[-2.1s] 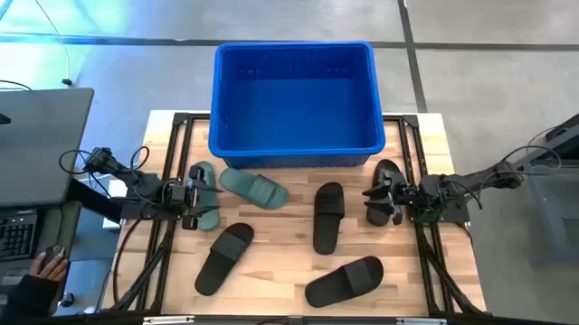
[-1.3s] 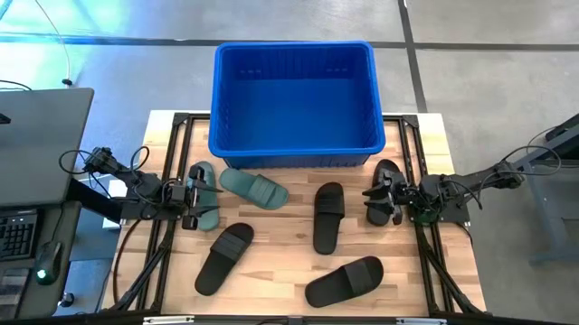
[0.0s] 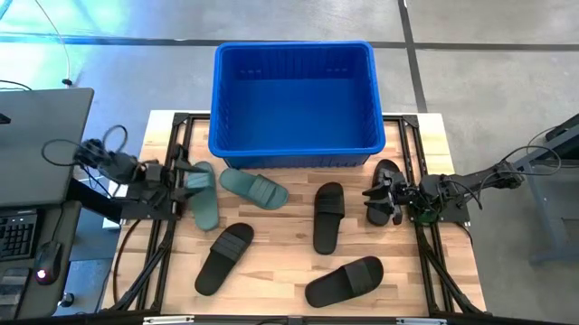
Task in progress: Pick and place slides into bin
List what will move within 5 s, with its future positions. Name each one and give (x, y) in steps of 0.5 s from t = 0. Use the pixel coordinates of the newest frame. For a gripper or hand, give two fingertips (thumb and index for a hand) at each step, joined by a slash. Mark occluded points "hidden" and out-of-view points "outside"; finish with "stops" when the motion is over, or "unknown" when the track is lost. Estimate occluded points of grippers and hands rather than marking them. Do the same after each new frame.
black slide sandal: (384, 192) (384, 192) (384, 192) (384, 192) (384, 192) (384, 192) (384, 193) (379, 166) (369, 121) (358, 86) (347, 96)
robot's left gripper: (209, 173)/(207, 188) (248, 198)/(244, 214) (290, 238)/(288, 253) (279, 242)/(276, 255) (279, 240)/(276, 254) (280, 237)/(277, 251) (282, 238)/(281, 252) (286, 245)/(284, 259) (289, 245)/(287, 260) (290, 241)/(288, 256) (291, 237)/(291, 251)
robot's right gripper: (363, 203)/(362, 195) (362, 195)/(362, 186) (362, 194)/(362, 187) (376, 207)/(370, 200) (374, 218)/(377, 211) (389, 192)/(392, 182) (391, 183)/(393, 176) (370, 202)/(370, 202) (363, 117)/(363, 117) (361, 67)/(361, 67) (347, 82)/(347, 82)

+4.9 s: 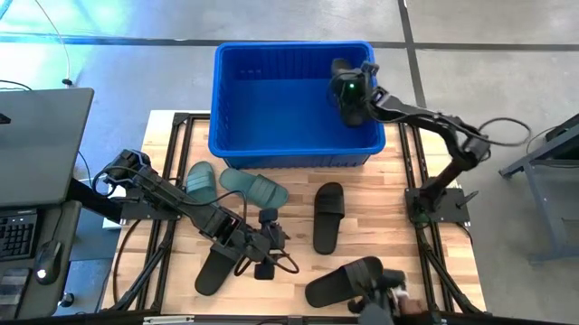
black slide sandal: (347, 93) (346, 108) (342, 100) (333, 106) (329, 111) stops
black slide sandal: (328, 218) (328, 218) (328, 218) (328, 218) (328, 218) (328, 218) (328, 218) (326, 216) (328, 227) (320, 180) (306, 111)
human hand: (391, 296)/(402, 291) (369, 282)/(378, 275) (371, 279)/(383, 274) (372, 286)/(383, 280) (364, 300)/(375, 295) outside outside outside outside outside outside
robot's left gripper: (290, 240)/(290, 254) (292, 237)/(292, 252) (292, 237)/(292, 252) (293, 243)/(293, 258) (293, 242)/(292, 257) (313, 224)/(314, 238) (328, 207)/(329, 219) (322, 202)/(323, 205) (332, 222)/(332, 222) (313, 157)/(313, 157) (295, 90)/(295, 90)
robot's right gripper: (350, 78)/(350, 78) (340, 96)/(340, 92) (336, 92)/(339, 82) (340, 105)/(343, 97) (322, 113)/(325, 106) (348, 138)/(349, 130) (372, 149)/(372, 139) (370, 156)/(371, 146) (372, 158)/(373, 148) (383, 163)/(384, 154) (376, 153)/(380, 144)

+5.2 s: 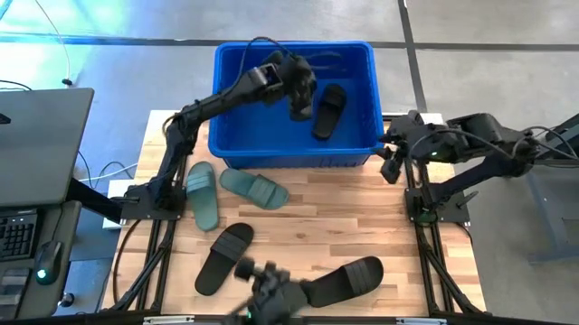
black slide sandal: (329, 111) (329, 111) (332, 112) (338, 116) (341, 118) stops
black slide sandal: (301, 88) (302, 95) (306, 103) (314, 112) (318, 116) stops
robot's left gripper: (296, 77)/(296, 77) (296, 87)/(296, 87) (300, 100)/(301, 102) (312, 112)/(314, 116) (315, 108)/(317, 116) (312, 97)/(314, 109) (284, 143)/(285, 157) (275, 196)/(280, 210) (260, 198)/(265, 206) (262, 195)/(268, 204) (264, 196)/(270, 205)
robot's right gripper: (369, 149)/(374, 140) (346, 138)/(352, 131) (334, 141)/(341, 134) (335, 143)/(342, 136) (340, 146)/(346, 139) (347, 145)/(353, 137) (355, 148)/(361, 140) (354, 147)/(361, 139) (353, 159)/(359, 151) (353, 167)/(358, 158) (353, 167)/(359, 158)

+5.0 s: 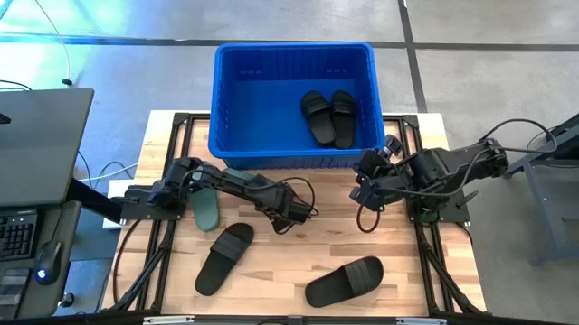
robot's left gripper: (264, 196)/(270, 205) (251, 196)/(255, 202) (252, 197)/(253, 199) (269, 215)/(269, 216) (280, 215)/(280, 215) (284, 213)/(284, 213) (254, 195)/(254, 195) (221, 203)/(222, 205) (242, 209)/(246, 220) (236, 198)/(241, 209) (238, 192)/(242, 202)

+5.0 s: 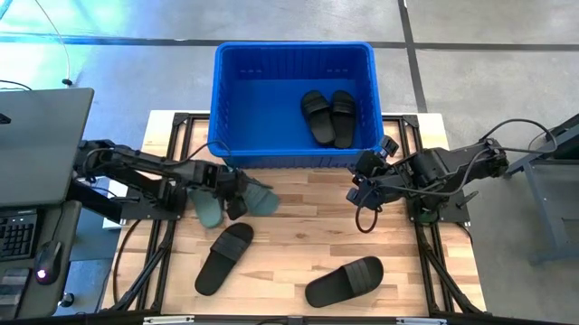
green slide sandal: (248, 191) (256, 193) (259, 195) (270, 194) (282, 193) (294, 192) (304, 148) (304, 102) (322, 121) (324, 131) (327, 140)
robot's left gripper: (238, 192)/(242, 202) (251, 197)/(255, 205) (255, 204)/(255, 204) (255, 200)/(259, 207) (271, 205)/(274, 209) (299, 205)/(299, 205) (314, 156)/(314, 156) (318, 116)/(318, 116) (335, 133)/(335, 134) (334, 136)/(336, 142) (335, 145)/(337, 151)
robot's right gripper: (348, 168)/(353, 161) (348, 167)/(353, 159) (348, 167)/(353, 160) (348, 167)/(353, 160) (348, 167)/(353, 160) (350, 167)/(355, 159) (360, 143)/(367, 137) stops

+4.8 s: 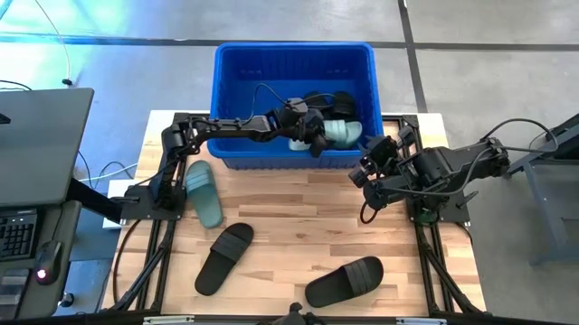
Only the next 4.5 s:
green slide sandal: (326, 135) (330, 146) (325, 149) (326, 151) (327, 153) stops
blue plastic bin: (296, 104) (295, 113) stops
robot's left gripper: (333, 139)/(336, 145) (337, 151)/(339, 156) (330, 146)/(332, 151) (334, 150)/(335, 154) (321, 156)/(324, 160) (326, 150)/(329, 154) (322, 150)/(325, 156) (323, 138)/(322, 145) (280, 176)/(277, 189) (229, 200)/(232, 213)

